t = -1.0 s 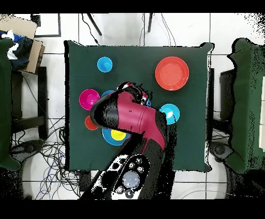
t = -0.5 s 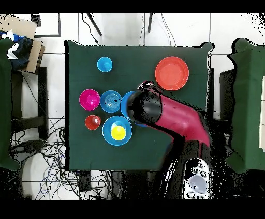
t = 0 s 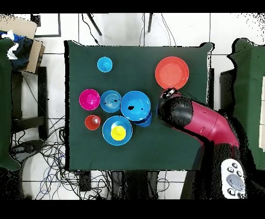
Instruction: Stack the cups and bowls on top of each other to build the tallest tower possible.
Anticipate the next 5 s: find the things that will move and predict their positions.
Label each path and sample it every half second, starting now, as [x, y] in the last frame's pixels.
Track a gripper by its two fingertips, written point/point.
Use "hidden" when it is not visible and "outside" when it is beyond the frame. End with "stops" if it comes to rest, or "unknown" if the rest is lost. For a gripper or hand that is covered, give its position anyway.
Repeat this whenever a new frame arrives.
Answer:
gripper: [173, 93]/[180, 99] [156, 93]/[163, 98] [141, 88]/[148, 93] [139, 86]/[147, 91] [134, 81]/[141, 86] [125, 77]/[133, 81] [124, 75]/[132, 79] [128, 76]/[136, 80] [129, 76]/[137, 80] [131, 75]/[139, 79] [134, 74]/[141, 78]

